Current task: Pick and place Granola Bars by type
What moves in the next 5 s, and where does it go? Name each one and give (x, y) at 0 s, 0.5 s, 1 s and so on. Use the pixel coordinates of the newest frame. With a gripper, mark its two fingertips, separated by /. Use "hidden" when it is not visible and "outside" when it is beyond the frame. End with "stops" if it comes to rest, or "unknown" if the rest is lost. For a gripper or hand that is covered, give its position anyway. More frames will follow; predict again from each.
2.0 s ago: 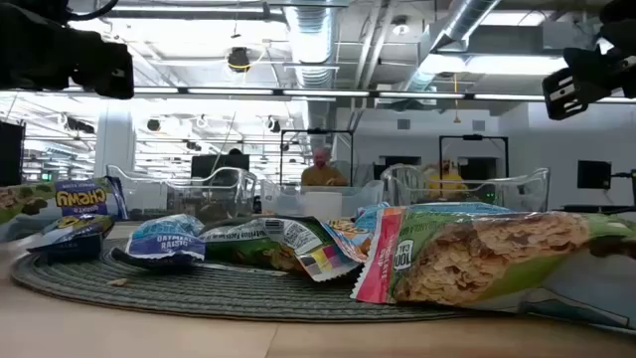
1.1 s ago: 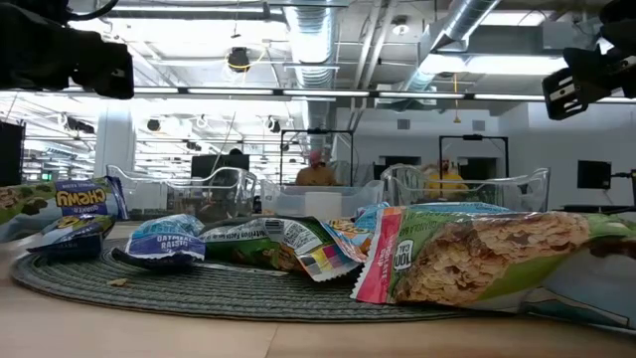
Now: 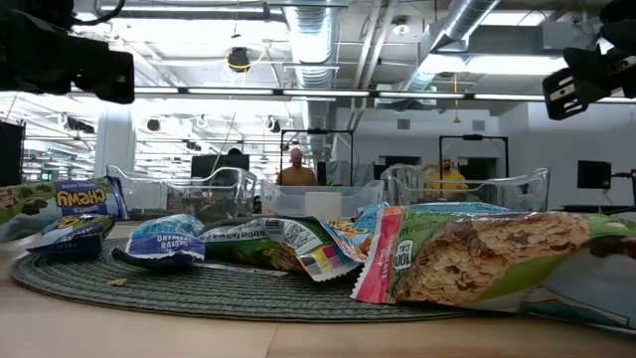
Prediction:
green and blue Chewy granola bar: (48, 209) (48, 209) (48, 209) (48, 209) (48, 209) (48, 209) (48, 209) (40, 210) (36, 210) (42, 189) (209, 28)
robot's left gripper: (129, 61)/(106, 52) (160, 87)/(143, 81) (184, 91)/(163, 89) (58, 129)/(47, 121) outside outside (0, 220)/outside outside outside outside (243, 11)/(240, 1)

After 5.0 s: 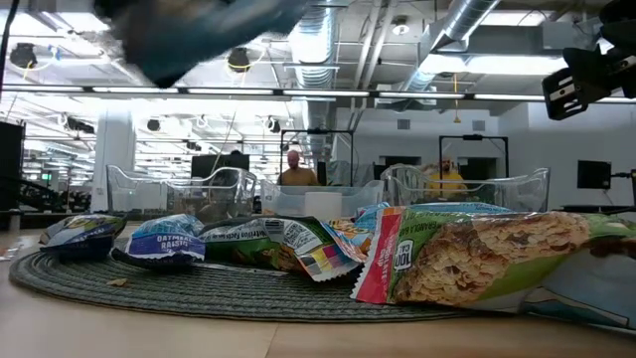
green and blue Chewy granola bar: (209, 28) (293, 20) (342, 38) (339, 95) (324, 136) (301, 167) (288, 187) (282, 197) hidden hidden hidden
robot's left gripper: (243, 11)/(240, 1) outside (382, 37)/(383, 35) (353, 105)/(355, 105) (339, 123)/(341, 123) (306, 168)/(307, 168) (287, 187)/(289, 187) (286, 187)/(291, 187) (286, 186)/(293, 187) (317, 166)/(323, 166) (359, 125)/(356, 124)

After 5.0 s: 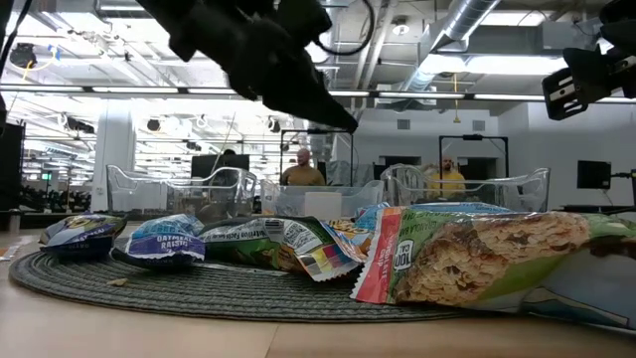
dark blue Chewy granola bar: (81, 236) (81, 236) (84, 235) (87, 235) (88, 235) (88, 235) (89, 235) (92, 234) (94, 234) (105, 229) (202, 198)
blue oatmeal raisin granola bar: (162, 242) (162, 242) (162, 242) (162, 242) (162, 242) (162, 242) (162, 242) (162, 242) (162, 242) (162, 242) (236, 236)
green peanut chocolate chip granola bar: (281, 247) (281, 247) (281, 247) (281, 247) (281, 247) (281, 247) (281, 247) (281, 247) (281, 247) (281, 247) (298, 244)
robot's left gripper: (359, 125)/(356, 124) (305, 136)/(286, 136) (135, 205)/(92, 209) (69, 226)/(19, 233) (71, 189)/(21, 194) (127, 186)/(86, 193) (119, 214)/(45, 228) (123, 241)/(63, 256) (105, 246)/(83, 251) (110, 245)/(88, 250) (243, 207)/(234, 209)

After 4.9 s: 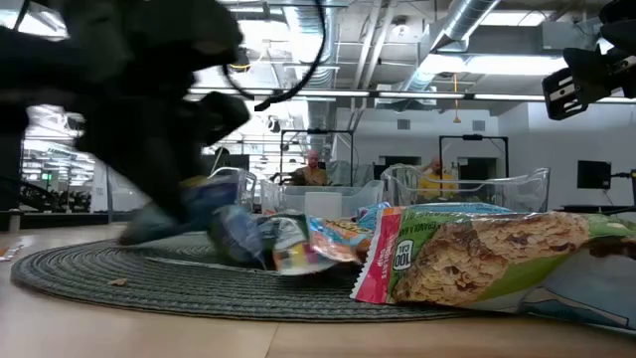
dark blue Chewy granola bar: (181, 209) (287, 153) (349, 108) (339, 112) (320, 150) (310, 177) (309, 190) hidden hidden hidden hidden
robot's left gripper: (208, 218)/(195, 221) (349, 139)/(350, 137) (367, 85)/(373, 84) (356, 89)/(362, 88) (330, 139)/(336, 137) (309, 169)/(315, 166) (304, 175)/(313, 170) (301, 177)/(316, 169) (311, 169)/(325, 162) (355, 142)/(366, 135) (374, 107)/(372, 83)

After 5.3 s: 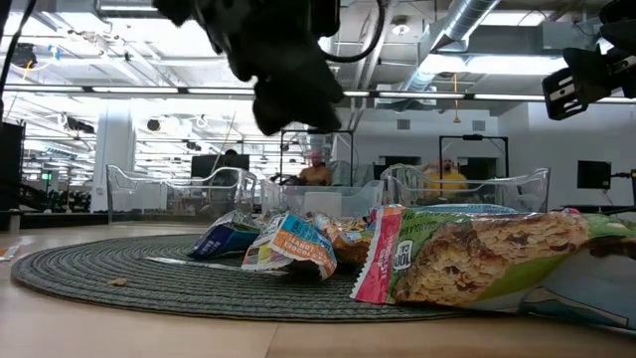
blue oatmeal raisin granola bar: (229, 236) (229, 236) (229, 236) (226, 236) (220, 237) (251, 220) (306, 191) (361, 163) (412, 113) (445, 79) (410, 123)
green peanut chocolate chip granola bar: (290, 246) (290, 246) (290, 246) (290, 246) (289, 247) (291, 249) (295, 252) (299, 255) (305, 256) stops
light blue and orange granola bar: (348, 238) (348, 238) (348, 238) (347, 238) (346, 238) (350, 236) (357, 233) (364, 229) stops
robot's left gripper: (342, 127)/(343, 102) (266, 149)/(284, 132) (259, 205)/(281, 194) (258, 223)/(281, 216) (256, 244)/(278, 238) (255, 244)/(271, 240) (280, 237)/(283, 236) (386, 160)/(389, 157) (471, 43)/(474, 37) (462, 51)/(464, 47) (414, 112)/(416, 110)

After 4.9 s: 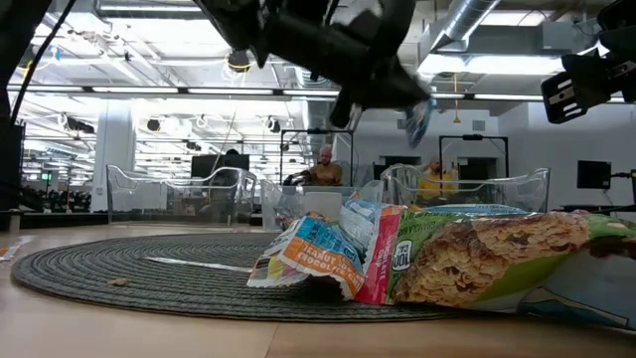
blue oatmeal raisin granola bar: (418, 117) (382, 143) (367, 159) (340, 193) (330, 203) hidden hidden hidden hidden hidden hidden
robot's left gripper: (425, 100)/(427, 98) (387, 131)/(389, 130) (373, 147)/(375, 146) (344, 183)/(345, 182) (341, 189)/(343, 188) (337, 192)/(344, 187) (352, 178)/(359, 171) (414, 115)/(416, 105) (401, 68)/(399, 61) (244, 69)/(228, 54) outside

